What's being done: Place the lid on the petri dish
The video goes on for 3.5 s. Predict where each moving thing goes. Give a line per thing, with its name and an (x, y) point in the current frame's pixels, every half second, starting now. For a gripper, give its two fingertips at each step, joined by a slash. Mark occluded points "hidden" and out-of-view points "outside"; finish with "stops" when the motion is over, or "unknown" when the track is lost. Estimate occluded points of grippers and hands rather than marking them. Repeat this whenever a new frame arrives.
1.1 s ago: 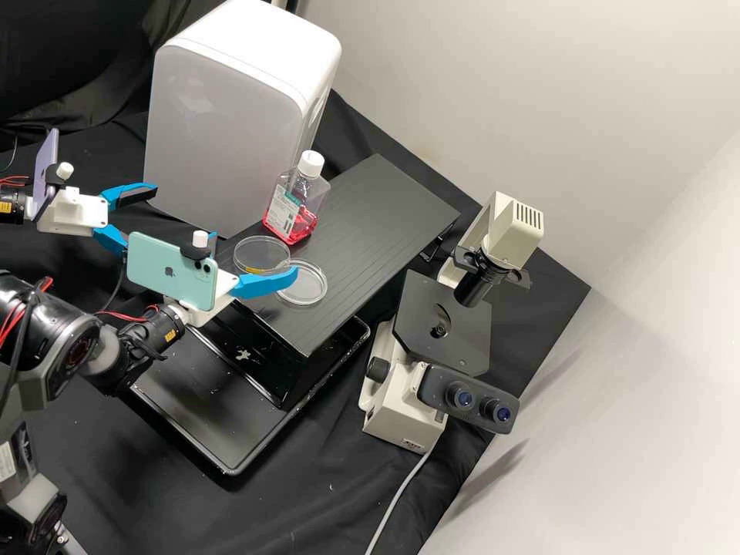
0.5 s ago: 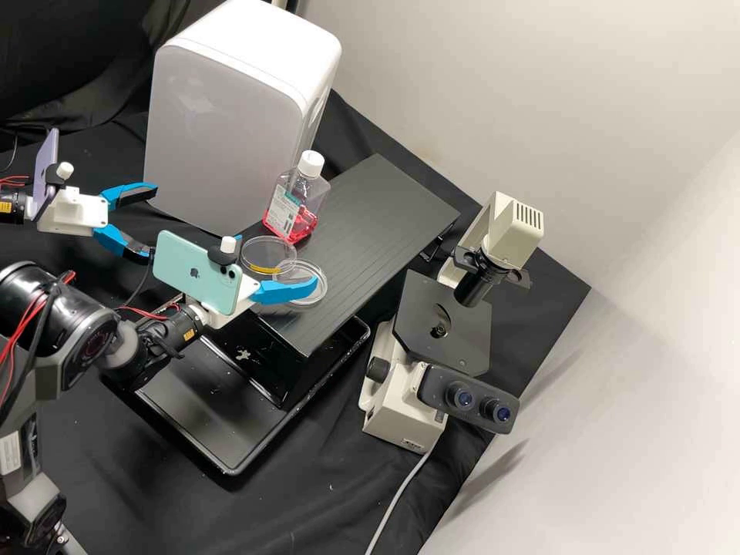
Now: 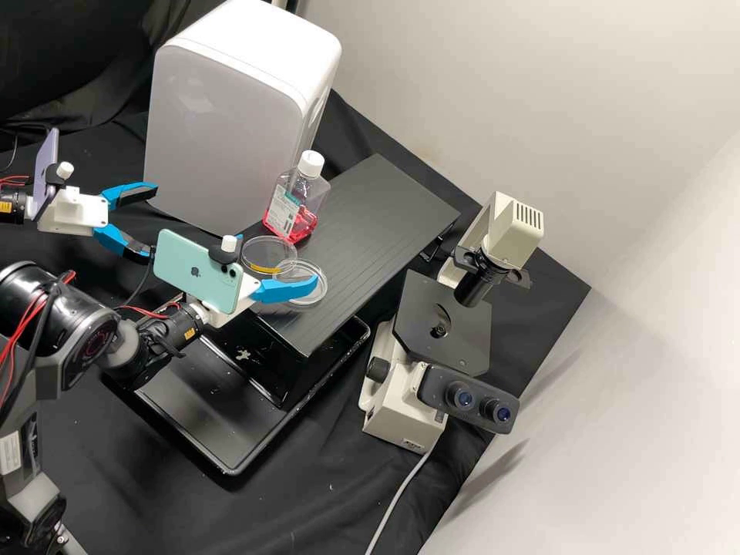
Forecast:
clear petri dish lid: (269, 257) (271, 257) (273, 257) (279, 259) (286, 265) (295, 273) (297, 275) (299, 277)
robot's right gripper: (304, 273)/(258, 245) (296, 268)/(253, 243) (300, 270)/(257, 244) (307, 279)/(265, 251) (316, 294)/(275, 263) (318, 301)/(281, 262) (324, 317)/(257, 255) (314, 325)/(245, 267)

